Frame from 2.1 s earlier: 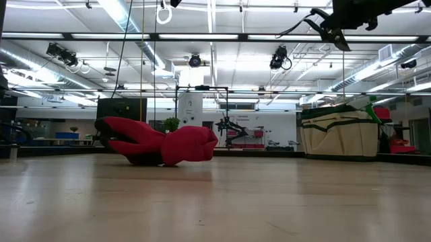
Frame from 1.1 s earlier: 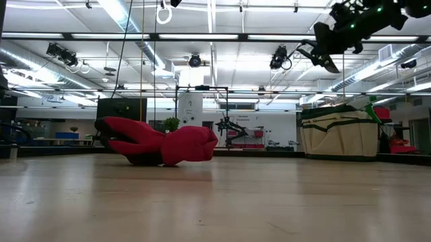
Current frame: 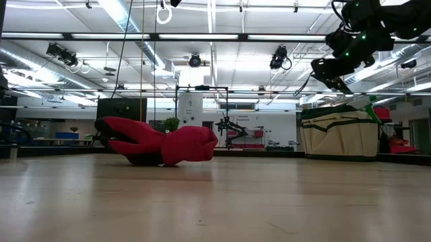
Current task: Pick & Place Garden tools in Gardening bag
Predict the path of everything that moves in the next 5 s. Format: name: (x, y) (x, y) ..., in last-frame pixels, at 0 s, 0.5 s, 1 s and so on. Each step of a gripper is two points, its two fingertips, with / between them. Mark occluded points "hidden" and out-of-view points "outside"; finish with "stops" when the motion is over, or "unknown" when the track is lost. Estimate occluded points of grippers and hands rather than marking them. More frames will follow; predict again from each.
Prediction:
black pruning shears with strap: (331, 81) (321, 81) (317, 90) (313, 100) (314, 107) (317, 112) stops
robot's right gripper: (323, 77)/(326, 77) (314, 77)/(316, 77) (309, 84)/(311, 84) (305, 95)/(308, 94) (305, 97)/(313, 96) (301, 89)/(311, 89) (302, 75)/(312, 76) (300, 50)/(309, 52) (295, 43)/(299, 46) (292, 40)/(293, 41) (285, 29)/(285, 29)

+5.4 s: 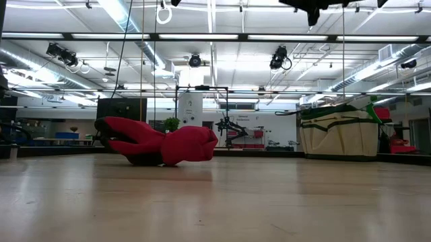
robot's right gripper: (279, 0)/(279, 0) outside outside outside outside outside stops

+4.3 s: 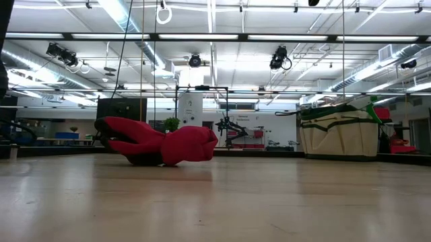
robot's left gripper: outside outside (174, 18)/(174, 17) (152, 47)/(152, 47) (128, 43)/(128, 43) (111, 49)/(111, 49) (114, 52)/(114, 51) (117, 68)/(117, 68) (117, 99)/(117, 99) (119, 109)/(119, 109) (121, 112)/(113, 108)

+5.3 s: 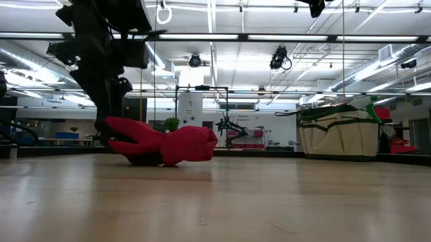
red and black gardening glove: (156, 142) (155, 142) (155, 143) (155, 143) (155, 143) (155, 143) (155, 143) (155, 143) (157, 141) (159, 127) (161, 96)
robot's left gripper: (120, 121)/(109, 114) (116, 141)/(104, 136) (113, 138)/(103, 134) (116, 134)/(111, 131) (114, 135)/(108, 131) (113, 139)/(107, 135) (111, 138)/(107, 135) (109, 137)/(108, 136) (106, 134)/(106, 134) (128, 105)/(128, 105) (148, 71)/(148, 71)

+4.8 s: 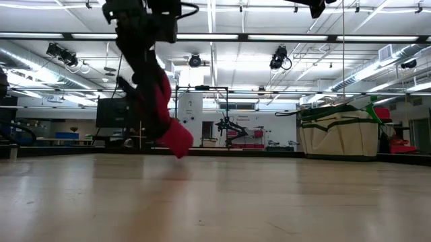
red and black gardening glove: (156, 112) (168, 73) (179, 46) (189, 23) (199, 16) (206, 9) (213, 3) (218, 2) (225, 2) (230, 2) (231, 2)
robot's left gripper: (142, 83)/(142, 83) (160, 52)/(160, 52) (177, 20)/(177, 20) (186, 6)/(186, 6) outside outside outside outside outside outside outside

